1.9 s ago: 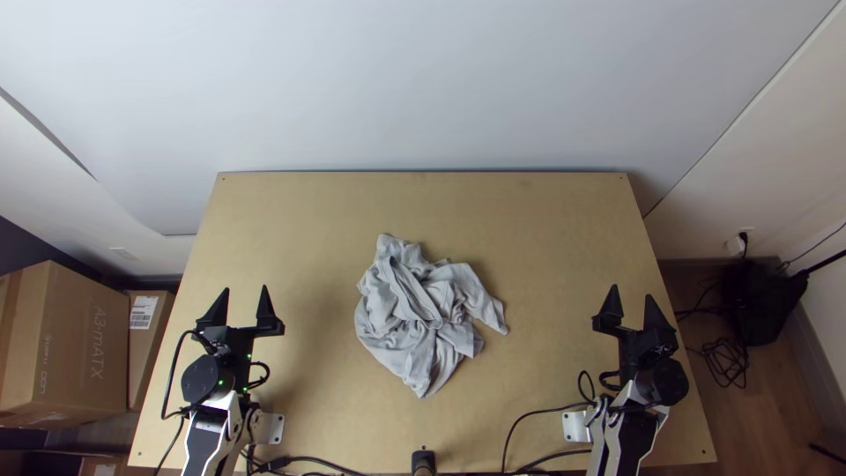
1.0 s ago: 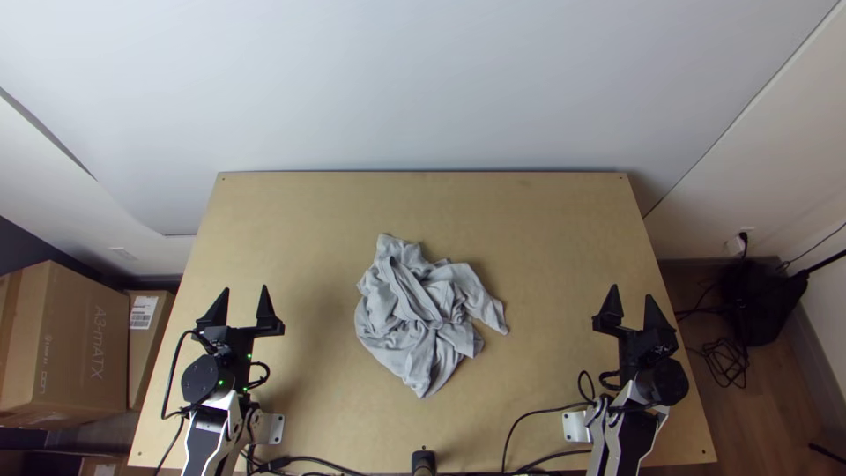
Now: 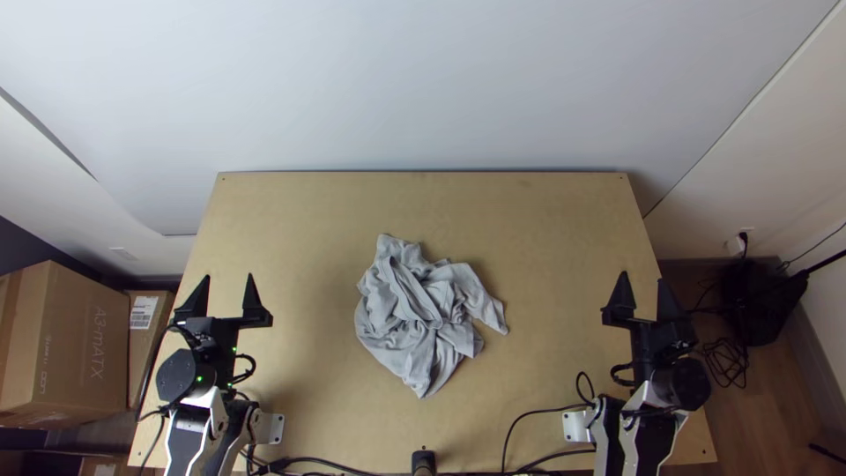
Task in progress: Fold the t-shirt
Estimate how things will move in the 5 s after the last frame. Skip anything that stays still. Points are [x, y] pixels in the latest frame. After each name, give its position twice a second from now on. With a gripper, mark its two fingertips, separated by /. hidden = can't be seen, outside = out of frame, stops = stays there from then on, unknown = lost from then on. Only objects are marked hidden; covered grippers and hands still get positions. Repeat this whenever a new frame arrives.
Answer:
light grey t-shirt: [422, 313] [422, 313] [422, 313] [422, 313] [422, 312] [426, 303] [430, 294] [435, 268] [444, 249] stops
robot's left gripper: [212, 273]/[259, 273] [250, 222]/[298, 236] [274, 213]/[319, 233] [267, 217]/[312, 236] [261, 217]/[306, 235] [250, 216]/[297, 232] [253, 224]/[299, 240] [332, 275]/[363, 307] [391, 300]/[416, 335] [439, 327]/[462, 362] [457, 327]/[481, 358]
robot's right gripper: [623, 268]/[663, 277] [617, 207]/[655, 218] [526, 199]/[564, 209] [447, 255]/[482, 268] [430, 270]/[463, 285] [429, 278]/[463, 292] [420, 204]/[456, 215] [426, 143]/[469, 145] [431, 105]/[479, 102] [423, 102]/[472, 96] [421, 101]/[471, 94]

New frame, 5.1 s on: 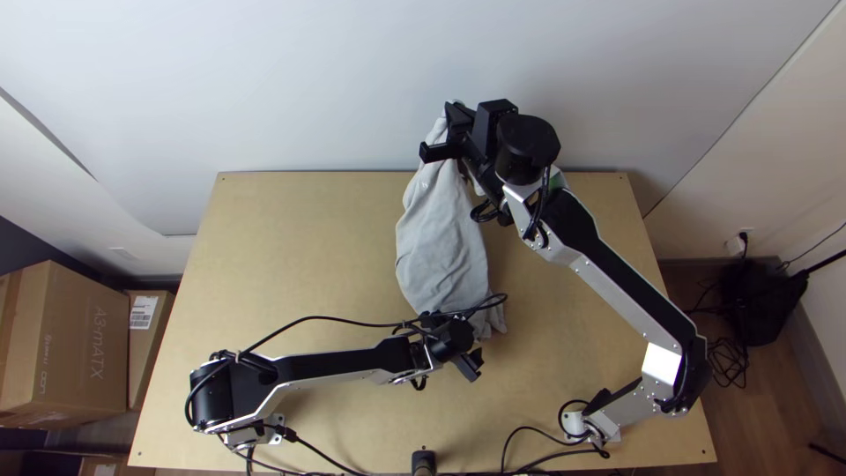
light grey t-shirt: [444, 245] [447, 245] [452, 249] [451, 252] [448, 258] [445, 264] stops
robot's left gripper: [461, 326]/[486, 356] [465, 326]/[491, 355] [461, 323]/[488, 353] [427, 308]/[455, 337] [392, 311]/[392, 311] [385, 280]/[410, 299] [369, 283]/[395, 293] [354, 321]/[379, 329] [368, 313]/[392, 335] [379, 317]/[403, 338] [374, 302]/[399, 320]
robot's right gripper: [421, 102]/[471, 95] [434, 98]/[483, 96] [465, 103]/[505, 109] [474, 114]/[511, 122] [485, 160]/[515, 171] [497, 169]/[526, 183] [495, 179]/[523, 194] [496, 182]/[524, 196] [498, 181]/[526, 196] [505, 184]/[532, 199] [520, 182]/[548, 199]

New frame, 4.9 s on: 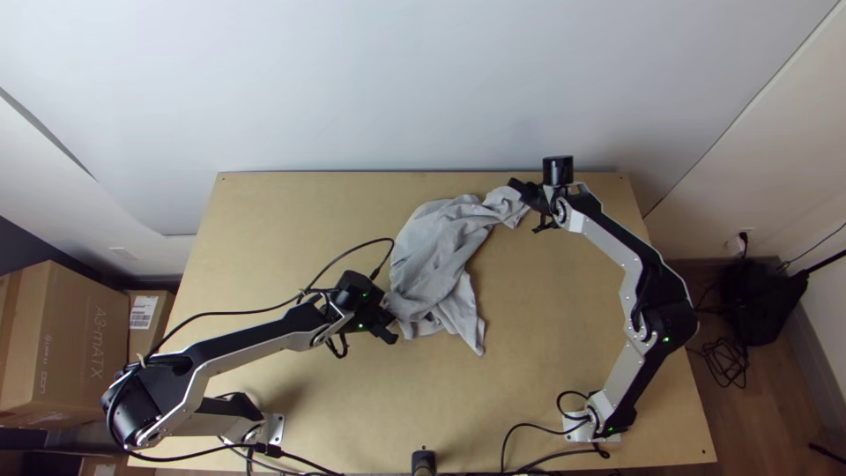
light grey t-shirt: [446, 266] [426, 258] [405, 201] [418, 170] [447, 288] [411, 359] [418, 360] [421, 333] [420, 301] [418, 286] [418, 286]
robot's left gripper: [384, 309]/[408, 329] [302, 245]/[334, 251] [214, 154]/[256, 154] [140, 78]/[140, 78] outside [193, 245]/[193, 245] [281, 264]/[281, 264] [296, 241]/[296, 241] [306, 207]/[306, 207] [283, 187]/[309, 179] [260, 177]/[283, 162]
robot's right gripper: [515, 183]/[542, 199] [541, 178]/[571, 195] [576, 122]/[615, 132] [648, 47]/[703, 49] [836, 211]/outside [579, 213]/[620, 203] [509, 239]/[540, 240] [498, 201]/[526, 205] [491, 171]/[518, 176] [499, 151]/[525, 160] [550, 152]/[578, 169]

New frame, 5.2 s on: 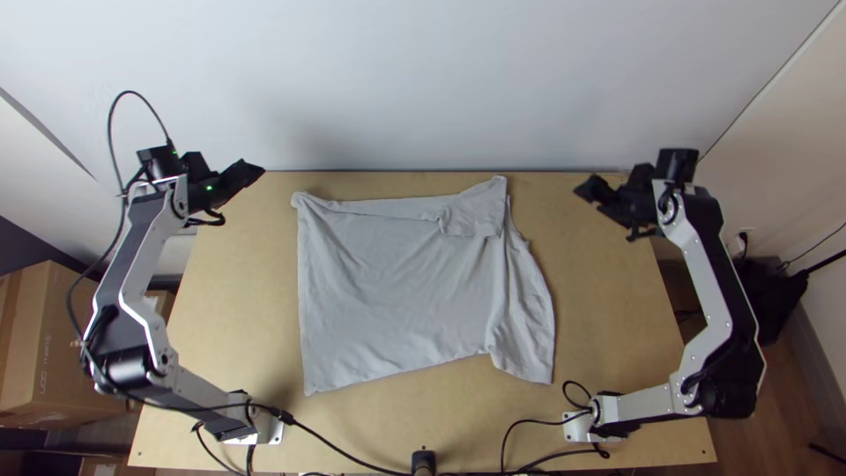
robot's left gripper: [247, 182]/[269, 167] [254, 212]/[281, 204] [261, 231]/[288, 225] [262, 237]/[289, 232] [275, 294]/[306, 306] [283, 359]/[310, 383] [293, 371]/[320, 397] [296, 382]/[318, 413] [299, 383]/[321, 414] [312, 369]/[335, 399] [295, 309]/[328, 324]
robot's right gripper: [572, 186]/[599, 205] [571, 260]/[597, 276] [543, 301]/[570, 312] [533, 315]/[561, 323] [527, 321]/[554, 325] [528, 318]/[556, 323] [530, 309]/[558, 314] [535, 301]/[563, 306] [536, 300]/[565, 306] [538, 300]/[567, 305] [546, 291]/[576, 292]

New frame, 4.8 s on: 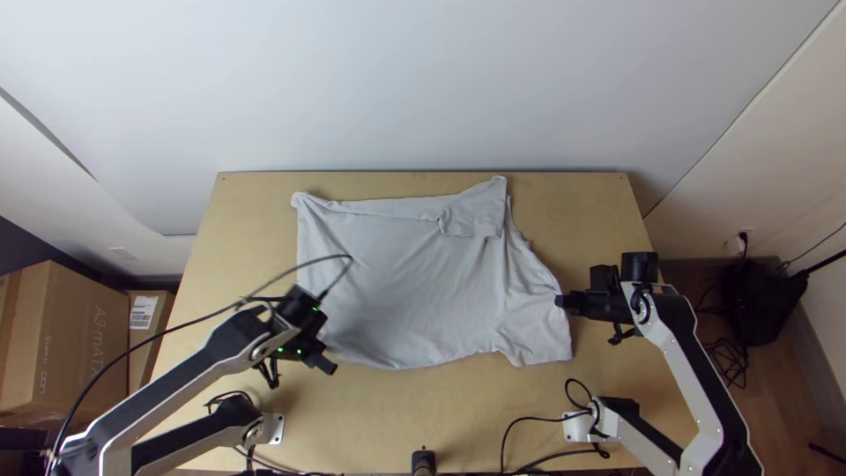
light grey t-shirt: [423, 280] [418, 253] [410, 224] [408, 168] [407, 120] [421, 264] [411, 341] [420, 357] [424, 340] [424, 305] [420, 289]
robot's left gripper: [309, 341]/[338, 363] [266, 290]/[302, 301] [232, 228]/[275, 235] [186, 121]/[236, 122] [87, 47]/[154, 40] outside [117, 212]/[176, 210] [258, 251]/[294, 250] [277, 229]/[309, 227] [283, 197]/[313, 194] [281, 183]/[311, 176]
robot's right gripper: [541, 298]/[571, 301] [564, 271]/[596, 274] [565, 202]/[600, 202] [566, 98]/[607, 99] [630, 13]/[685, 13] outside [666, 160]/[712, 152] [534, 230]/[565, 232] [520, 201]/[548, 208] [513, 176]/[540, 185] [513, 163]/[540, 174]

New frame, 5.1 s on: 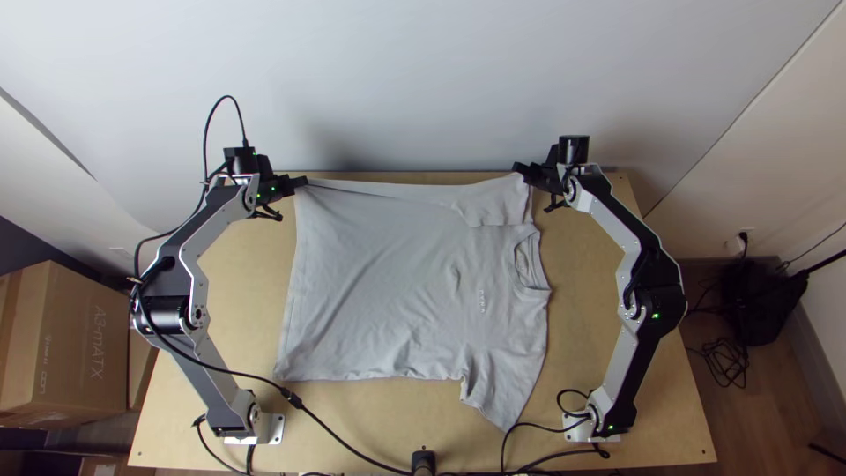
light grey t-shirt: [419, 286] [419, 292] [419, 300] stops
robot's left gripper: [280, 185]/[309, 177] [279, 207]/[306, 198] [278, 223]/[306, 214] [282, 227]/[310, 219] [285, 244]/[313, 236] [286, 257]/[314, 248] [271, 257]/[300, 246] [263, 250]/[293, 241] [260, 248]/[291, 239] [257, 249]/[289, 241] [258, 256]/[291, 250]
robot's right gripper: [513, 165]/[540, 175] [511, 181]/[539, 193] [511, 201]/[540, 212] [515, 216]/[545, 226] [517, 234]/[546, 244] [519, 251]/[548, 261] [542, 265]/[575, 276] [531, 355]/[566, 372] [517, 394]/[556, 400] [510, 402]/[549, 402] [497, 394]/[535, 393]

